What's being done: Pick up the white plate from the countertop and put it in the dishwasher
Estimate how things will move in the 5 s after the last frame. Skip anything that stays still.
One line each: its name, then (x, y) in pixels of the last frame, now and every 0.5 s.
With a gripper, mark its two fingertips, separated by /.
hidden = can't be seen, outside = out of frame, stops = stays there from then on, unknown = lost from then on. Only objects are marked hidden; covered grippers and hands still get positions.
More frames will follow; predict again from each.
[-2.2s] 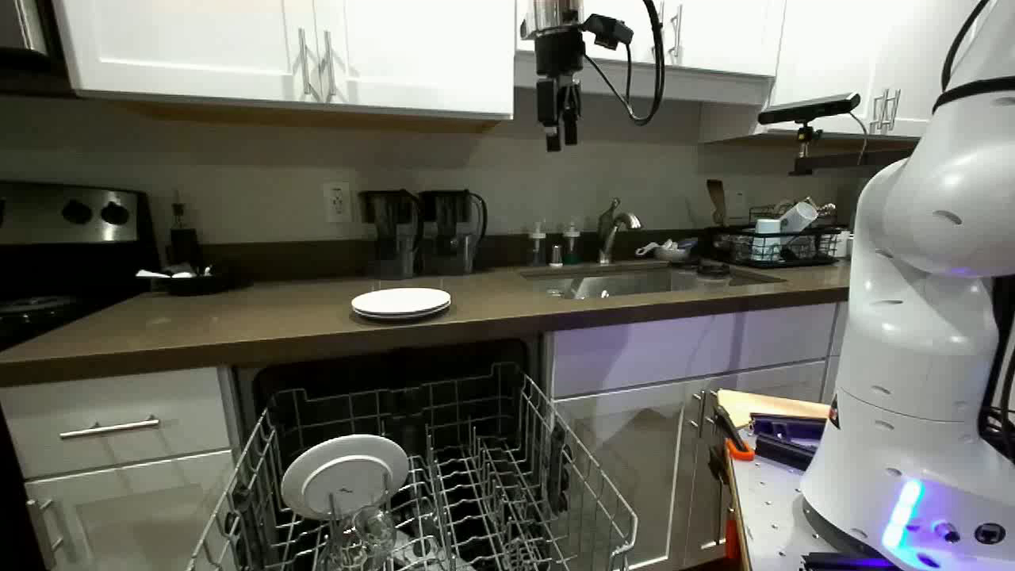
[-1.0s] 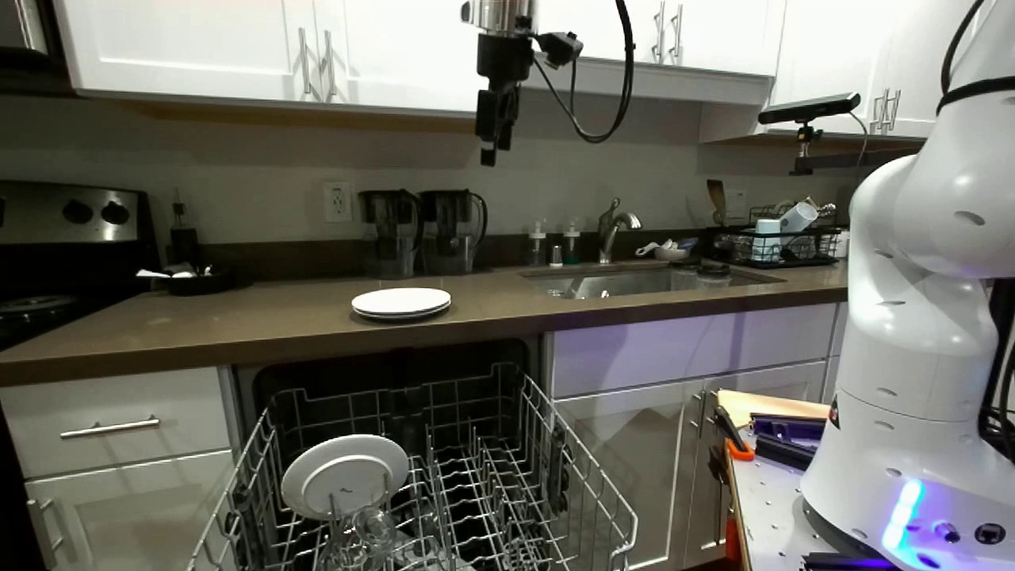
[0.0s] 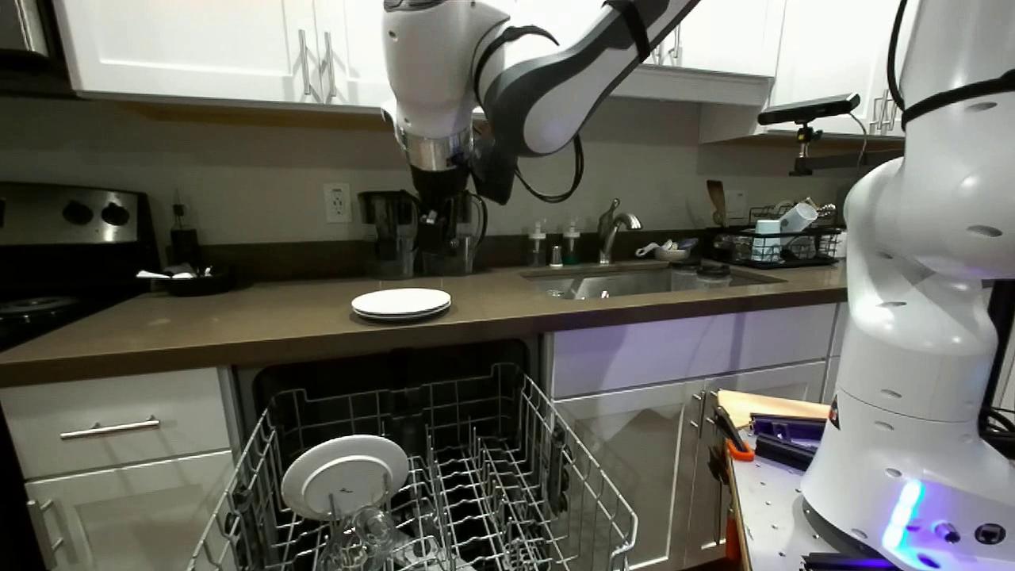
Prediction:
gripper: (452, 214)/(439, 254) (429, 252)/(415, 299) (401, 256)/(386, 305) (400, 256)/(385, 305) (394, 247)/(376, 295) (380, 252)/(362, 299) (391, 259)/(377, 305) (401, 256)/(395, 300) (396, 269)/(392, 313) (381, 280)/(373, 324) (381, 290)/(375, 318)

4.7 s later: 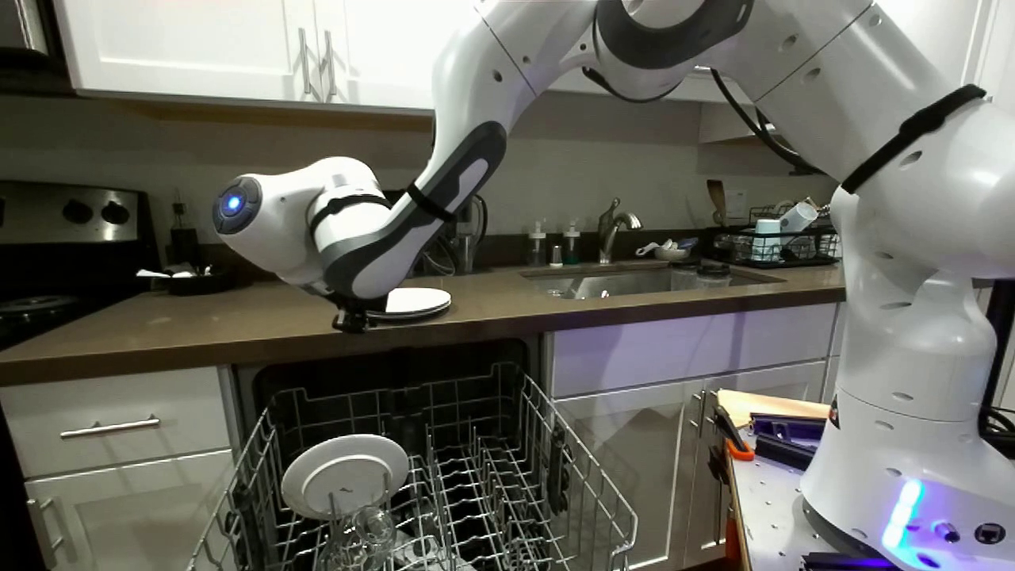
gripper: (379, 286)/(371, 323) (384, 283)/(375, 320) (386, 293)/(382, 311) (385, 296)/(380, 316) (382, 309)/(381, 311) (376, 310)/(376, 313) (366, 310)/(365, 314) (367, 304)/(365, 314) (370, 293)/(364, 321) (373, 306)/(371, 312) (374, 309)/(374, 313)

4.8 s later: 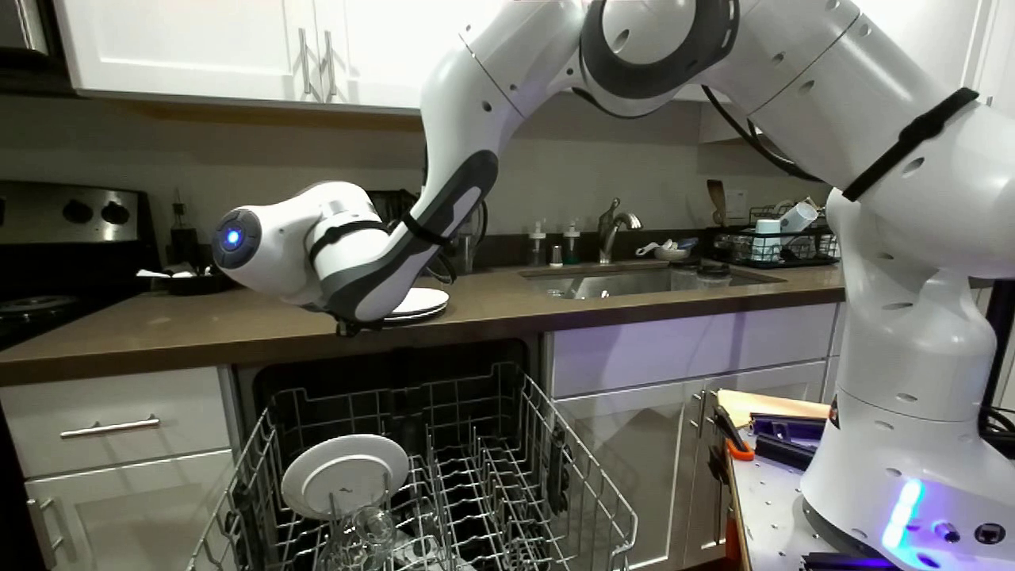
gripper: (374, 309)/(373, 312) (374, 309)/(373, 313) (369, 311)/(369, 314) (367, 311)/(366, 314) (363, 308)/(363, 312) (358, 310)/(357, 314) (358, 309)/(356, 316) (360, 296)/(353, 327) (364, 297)/(358, 322) (365, 310)/(364, 313) (364, 309)/(363, 313)

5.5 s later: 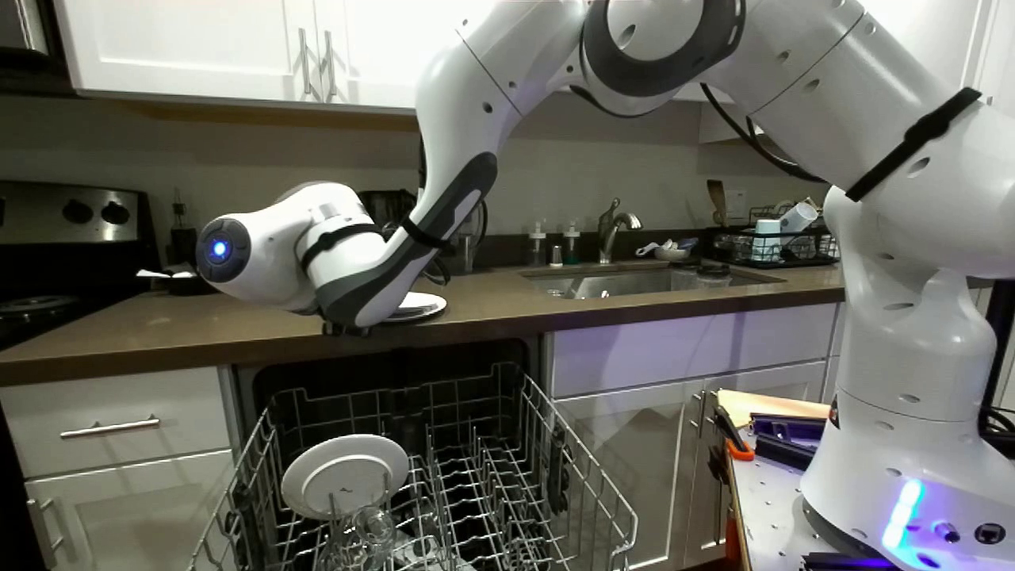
white plate: (396, 303) (401, 302) (404, 300) (409, 294) (420, 287) (436, 284) (455, 282) (467, 290) (463, 310) (455, 329) (447, 347)
gripper: (362, 304)/(361, 307) (371, 301)/(370, 304) (374, 302)/(373, 306) (377, 297)/(376, 301) (387, 290)/(386, 294) (399, 285)/(398, 289) (425, 286)/(424, 290) (442, 287)/(442, 291) (446, 300)/(446, 304) (441, 309)/(442, 313) (434, 325)/(435, 328)

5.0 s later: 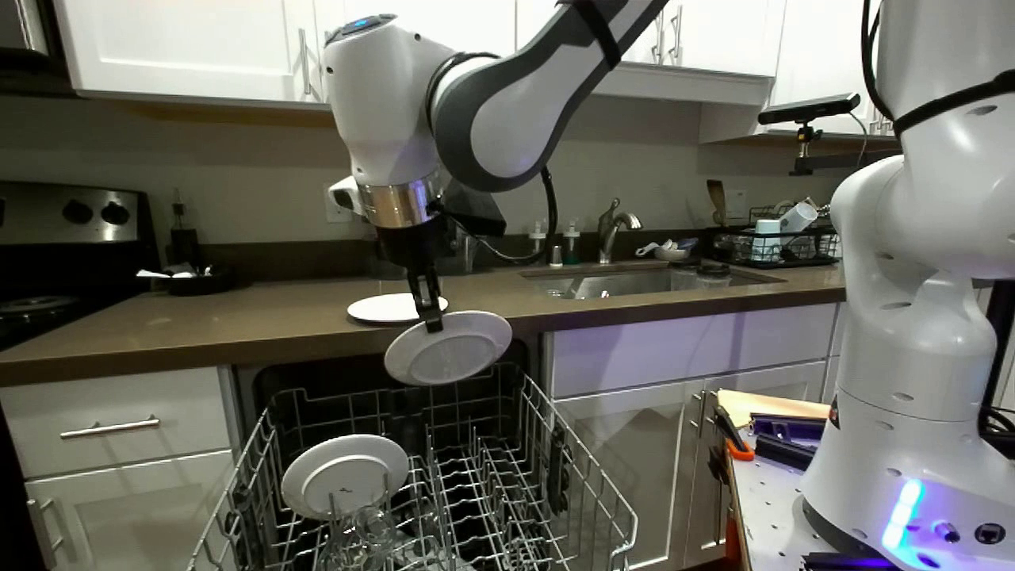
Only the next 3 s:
white plate: (447, 347) (438, 368) (429, 390) (405, 433) (371, 490) (361, 503) (345, 513)
gripper: (434, 325)/(435, 328) (435, 329)/(435, 332) (430, 349)/(430, 352) (392, 387)/(393, 391) (351, 396)/(352, 398) (331, 395)/(332, 397) (332, 409)/(333, 412)

